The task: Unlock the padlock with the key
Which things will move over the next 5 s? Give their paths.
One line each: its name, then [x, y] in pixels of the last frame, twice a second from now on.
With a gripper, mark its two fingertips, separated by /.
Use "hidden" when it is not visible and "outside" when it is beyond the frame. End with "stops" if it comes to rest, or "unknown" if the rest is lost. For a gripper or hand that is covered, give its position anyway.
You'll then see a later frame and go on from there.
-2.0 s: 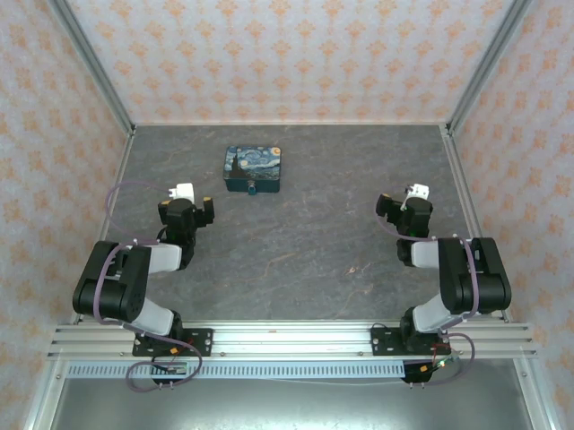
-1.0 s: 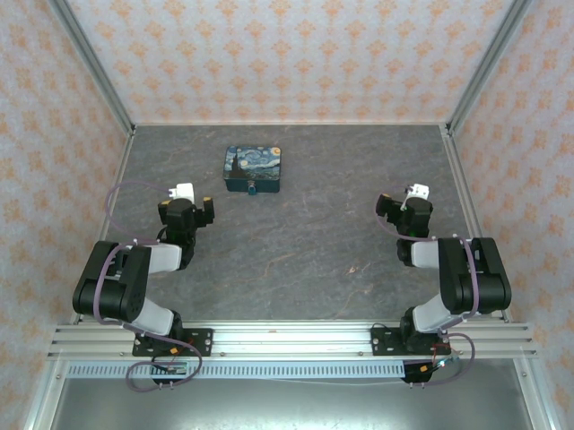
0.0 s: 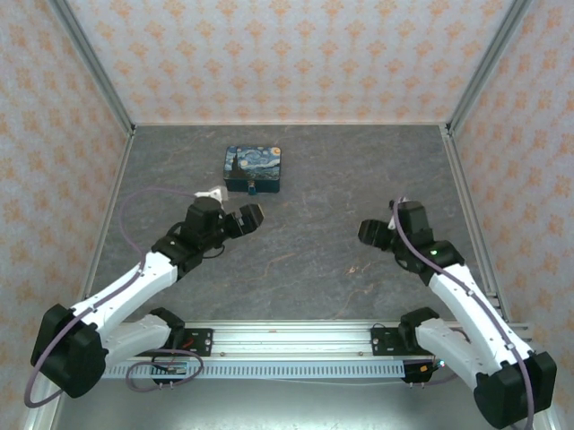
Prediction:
robot's left gripper: [232, 219]/[258, 210] [242, 225]/[268, 216] [241, 225]/[267, 215] [241, 224]/[267, 215] [239, 224]/[266, 215] [238, 224]/[265, 214] [235, 224]/[263, 216] [235, 224]/[262, 215] [235, 224]/[262, 215] [234, 223]/[261, 214] [235, 217]/[261, 208]
robot's right gripper: [365, 228]/[387, 233] [354, 266]/[368, 268] [348, 262]/[360, 263] [346, 262]/[357, 263] [349, 269]/[358, 269] [349, 270]/[357, 270] [342, 264]/[355, 263] [345, 268]/[354, 268] [350, 273]/[356, 273] [353, 274]/[353, 274] [339, 261]/[339, 261]

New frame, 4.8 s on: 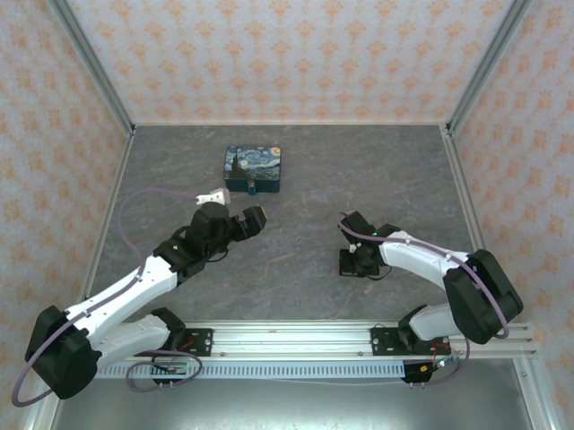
small brass key: hidden [320, 228] [315, 215] [310, 201] [310, 201] [304, 202] [307, 215] [310, 222] stops
robot's left gripper: [233, 221]/[260, 212] [246, 204]/[266, 196] [286, 199]/[298, 195] [304, 202]/[312, 201] [306, 200]/[307, 200] [297, 201]/[297, 201] [303, 215]/[303, 215] [308, 223]/[308, 223] stops
robot's right gripper: [349, 271]/[349, 271] [325, 230]/[325, 230] [320, 203]/[320, 203] [313, 204]/[313, 204] [313, 203]/[313, 203] [316, 210]/[322, 215] [315, 217]/[320, 213] [311, 225]/[315, 222] [313, 232]/[316, 229] [310, 231]/[313, 229] [311, 230]/[311, 230]

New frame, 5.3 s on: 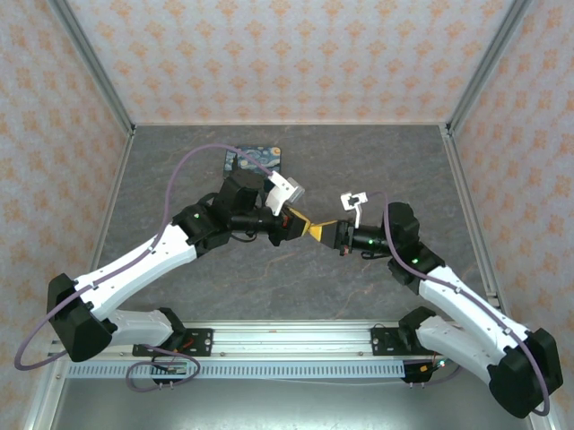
small brass key: [310, 224] [322, 221] [338, 228] [341, 230] [350, 229] [372, 224] [370, 226] [357, 224] [323, 215] [316, 211] [310, 207]
Starry Night tin box: [252, 169] [252, 169] [252, 169] [253, 169] [261, 172] [286, 189] [293, 199] [298, 207] stops
small teal padlock: hidden hidden [252, 189] [252, 189] hidden hidden hidden hidden [283, 225] hidden hidden
robot's left gripper: [307, 222]/[309, 224] [260, 183]/[286, 186] [265, 170]/[292, 171] [274, 171]/[299, 174] [276, 178]/[300, 182] [291, 202]/[315, 209] [307, 222]/[330, 230] [293, 209]/[323, 218] [244, 221]/[270, 220] [261, 218]/[282, 218] [271, 223]/[288, 223]
robot's right gripper: [312, 230]/[312, 230] [326, 227]/[326, 227] [341, 234]/[341, 234] [343, 235]/[343, 235] [354, 233]/[354, 233] [375, 229]/[375, 229] [376, 231]/[376, 231] [362, 233]/[362, 233] [324, 222]/[324, 222] [306, 210]/[306, 210] [307, 212]/[307, 212]

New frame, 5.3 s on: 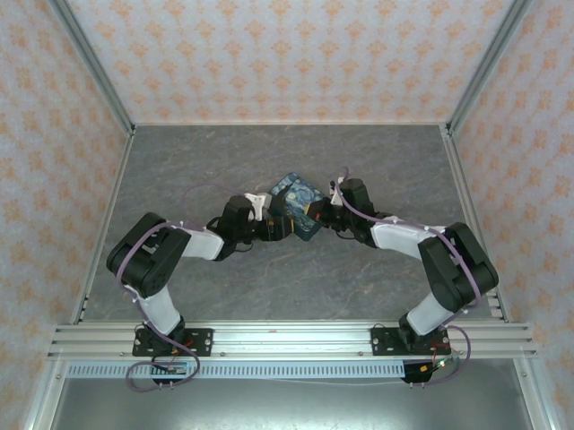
robot's left gripper: [275, 225]/[292, 225] [277, 221]/[293, 222] [272, 211]/[288, 213] [277, 213]/[293, 215] [281, 214]/[295, 216] [283, 214]/[296, 217] [284, 216]/[296, 219] [284, 219]/[296, 222] [281, 219]/[295, 222] [264, 202]/[283, 205] [262, 188]/[284, 186]

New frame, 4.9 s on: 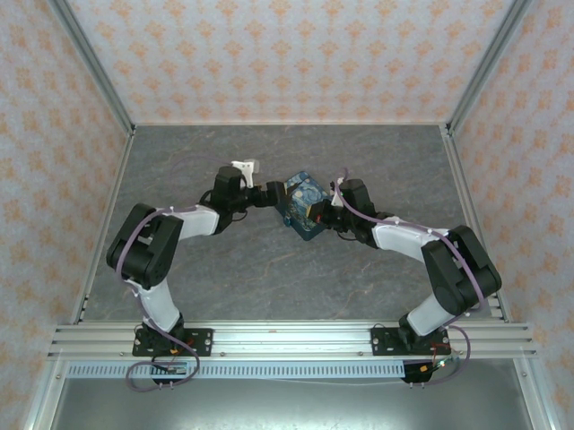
small brass key: [308, 205] [308, 205] [306, 214] [302, 219] stops
Starry Night tin box: [303, 205] [304, 207] [298, 218] [293, 222] stops
small teal padlock: [287, 220] [287, 221] [283, 237] [279, 241] hidden hidden hidden hidden hidden hidden hidden
robot's left gripper: [261, 188]/[284, 187] [261, 195]/[282, 194] [252, 211]/[273, 211] [241, 208]/[266, 210] [250, 245]/[271, 249] [261, 242]/[277, 245] [266, 237]/[279, 241] [272, 236]/[283, 241] [273, 236]/[283, 240] stops
robot's right gripper: [309, 213]/[309, 213] [309, 214]/[309, 214] [307, 223]/[307, 223] [302, 228]/[302, 228] stops

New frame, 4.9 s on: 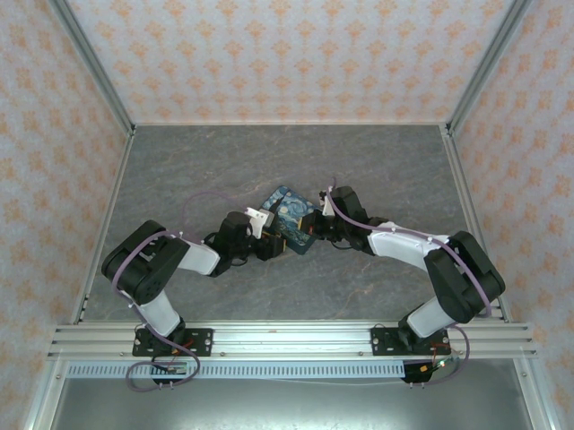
small brass key: [299, 217] [299, 217] [299, 217] [299, 216] [303, 221] [310, 232] [309, 242] [298, 245] [295, 238] stops
Starry Night tin box: [291, 219] [291, 219] [291, 219] [293, 219] [294, 217] [292, 215] [289, 215] [284, 216] stops
robot's right gripper: [301, 225]/[301, 225] [301, 225]/[301, 225] [301, 225]/[301, 225] [301, 225]/[301, 225] [305, 219]/[305, 219] [322, 229]/[322, 229] [312, 247]/[312, 247] [302, 248]/[302, 248] [299, 241]/[299, 241] stops

